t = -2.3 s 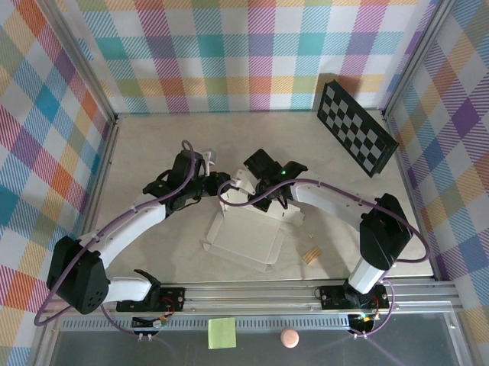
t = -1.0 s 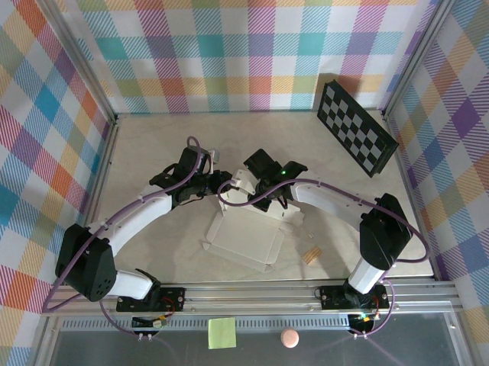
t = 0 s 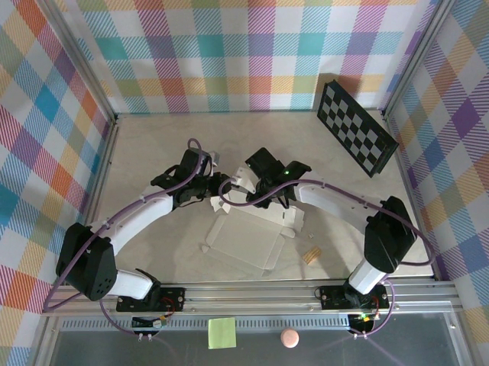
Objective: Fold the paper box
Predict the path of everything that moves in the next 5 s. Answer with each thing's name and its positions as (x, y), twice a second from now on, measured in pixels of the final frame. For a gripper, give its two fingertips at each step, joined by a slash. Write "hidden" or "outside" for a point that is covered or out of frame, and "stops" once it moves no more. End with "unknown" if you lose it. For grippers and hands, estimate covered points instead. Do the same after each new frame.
white and light blue paper box: (251, 230) (248, 239) (248, 238) (248, 238) (248, 238) (247, 238) (246, 238) (245, 238) (243, 238) stops
robot's left gripper: (223, 185)/(229, 185) (221, 190)/(227, 190) (220, 193)/(225, 193) (218, 197)/(224, 196) (214, 194)/(221, 194) (190, 202)/(203, 203) (201, 204)/(212, 207) (212, 207)/(214, 208) (216, 207)/(221, 210) (214, 211)/(223, 216) (203, 204)/(215, 210)
robot's right gripper: (252, 199)/(254, 193) (246, 200)/(249, 190) (252, 195)/(255, 188) (250, 205)/(254, 199) (250, 209)/(252, 205) (249, 209)/(251, 205) (249, 209)/(251, 205) (249, 207)/(251, 204) (249, 207)/(250, 204) (248, 208)/(249, 206) (245, 208)/(246, 206)

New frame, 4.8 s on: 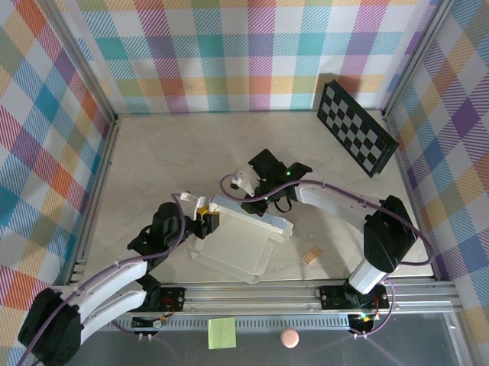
white and light blue paper box: (240, 239) (240, 239) (240, 239) (240, 239) (239, 238) (238, 234) (244, 223) (252, 215) (256, 214) stops
robot's left gripper: (208, 208)/(219, 214) (194, 188)/(207, 196) (185, 193)/(197, 205) (197, 205)/(208, 215) (206, 204)/(213, 212) (213, 200)/(215, 202) (231, 183)/(231, 184) (242, 180)/(243, 180) (244, 179)/(245, 180) (238, 177)/(244, 184) (208, 155)/(217, 161)
robot's right gripper: (245, 208)/(246, 206) (245, 208)/(246, 206) (245, 208)/(246, 206) (245, 208)/(246, 206) (245, 207)/(246, 205) (245, 204)/(246, 203) (253, 197)/(257, 192) (264, 185)/(271, 181) stops

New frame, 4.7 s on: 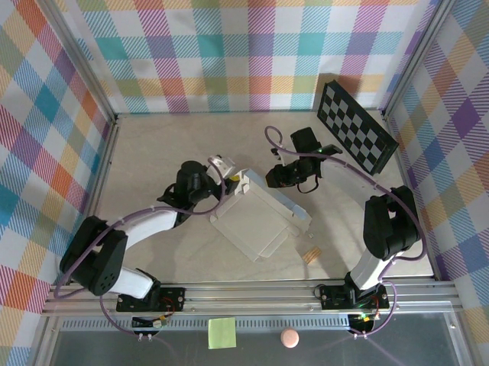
white and light blue paper box: (259, 215) (259, 215) (258, 215) (254, 214) (251, 213) (248, 211) (247, 212) (251, 218) (248, 219) (247, 221) (248, 225)
robot's left gripper: (228, 167)/(237, 176) (213, 157)/(221, 165) (229, 175)/(232, 185) (242, 178)/(244, 186) (246, 172)/(249, 182) (251, 174)/(253, 179) (253, 175)/(254, 175) (243, 184)/(243, 185) (244, 185)/(248, 188) (246, 185)/(246, 185) (239, 182)/(246, 188)
robot's right gripper: (267, 185)/(271, 184) (267, 185)/(271, 184) (266, 186)/(270, 185) (266, 186)/(269, 185) (266, 186)/(269, 185) (265, 186)/(269, 185) (265, 186)/(269, 185) (260, 193)/(264, 192) stops

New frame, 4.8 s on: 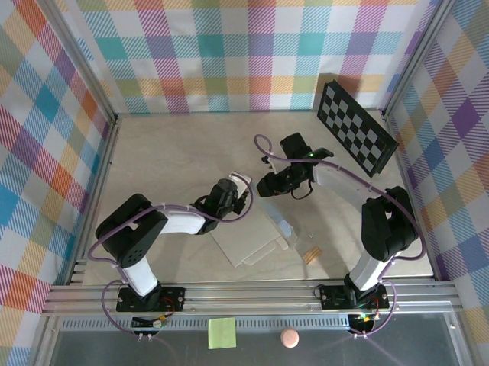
white and light blue paper box: (248, 225) (248, 225) (248, 225) (248, 225) (248, 225) (248, 224) (247, 220) (246, 216) (247, 213) stops
robot's left gripper: (240, 187)/(245, 190) (232, 183)/(241, 189) (212, 186)/(224, 192) (203, 188)/(217, 195) (203, 188)/(216, 194) (201, 187)/(215, 193) (176, 184)/(192, 184) (165, 197)/(181, 193) (168, 193)/(184, 190) (184, 188)/(197, 185) (207, 179)/(217, 177)
robot's right gripper: (259, 195)/(265, 193) (258, 192)/(267, 189) (242, 187)/(257, 180) (236, 188)/(251, 181) (240, 187)/(249, 183) (238, 185)/(245, 181) (227, 190)/(230, 182) (218, 195)/(218, 188) (214, 201)/(214, 186) (223, 179)/(231, 162) (263, 172)/(277, 167)

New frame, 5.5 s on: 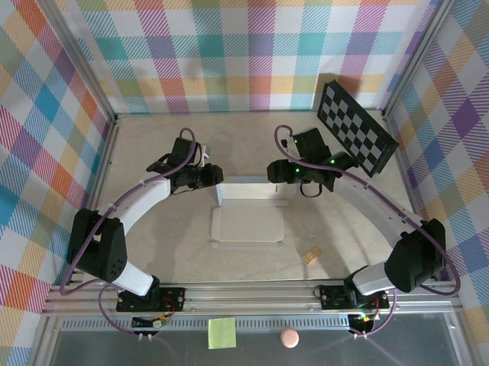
robot's right gripper: (271, 174)/(286, 172) (271, 174)/(286, 172) (272, 175)/(286, 174) (270, 183)/(285, 183) (266, 184)/(275, 186) (270, 181)/(272, 182) (278, 177)/(287, 180) (285, 192)/(297, 197) (280, 192)/(291, 197) stops

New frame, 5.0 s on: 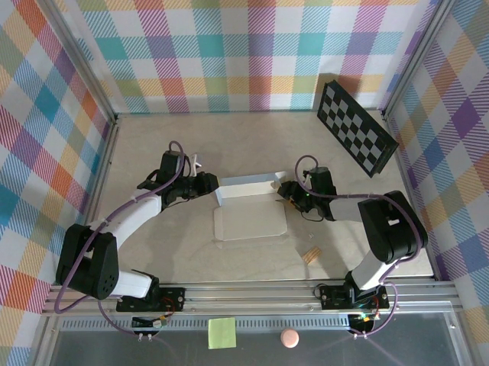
robot's right gripper: (279, 192)/(287, 198) (276, 189)/(281, 193) (271, 191)/(275, 195) (270, 190)/(273, 192) (276, 191)/(281, 195) (291, 185)/(300, 187) (296, 182)/(307, 183) (283, 186)/(295, 187) (289, 181)/(301, 181) (285, 183)/(293, 181) (284, 186)/(286, 186)

